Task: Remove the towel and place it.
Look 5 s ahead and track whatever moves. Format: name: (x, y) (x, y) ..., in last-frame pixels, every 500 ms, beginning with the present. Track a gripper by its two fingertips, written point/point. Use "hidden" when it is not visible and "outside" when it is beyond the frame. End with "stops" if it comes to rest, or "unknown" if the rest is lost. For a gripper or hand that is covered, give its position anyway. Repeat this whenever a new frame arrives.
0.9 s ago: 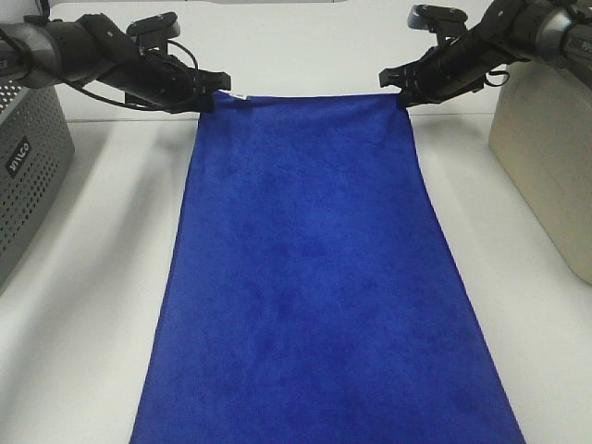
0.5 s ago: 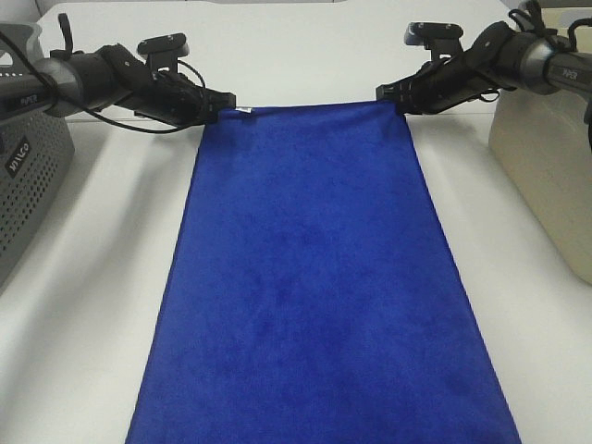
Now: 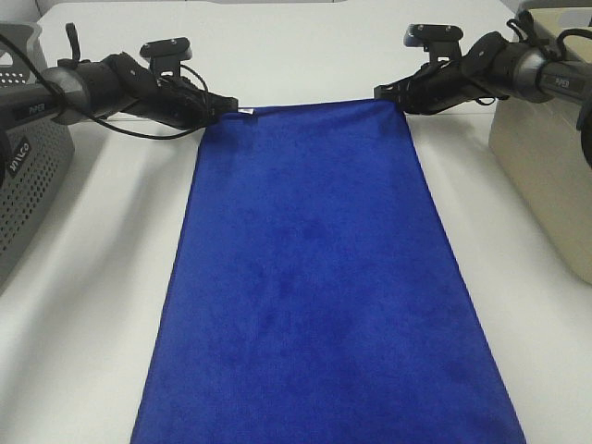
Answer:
left gripper: (232, 107)/(218, 118) (233, 108)/(219, 118) (231, 102)/(218, 113) (230, 96)/(216, 108) (226, 83)/(210, 95) (214, 76)/(174, 77) (145, 22)/(77, 19) outside outside outside outside
right gripper: (381, 95)/(399, 107) (380, 94)/(399, 106) (381, 89)/(399, 102) (382, 85)/(399, 97) (385, 68)/(403, 81) (387, 51)/(420, 54) outside outside outside outside outside

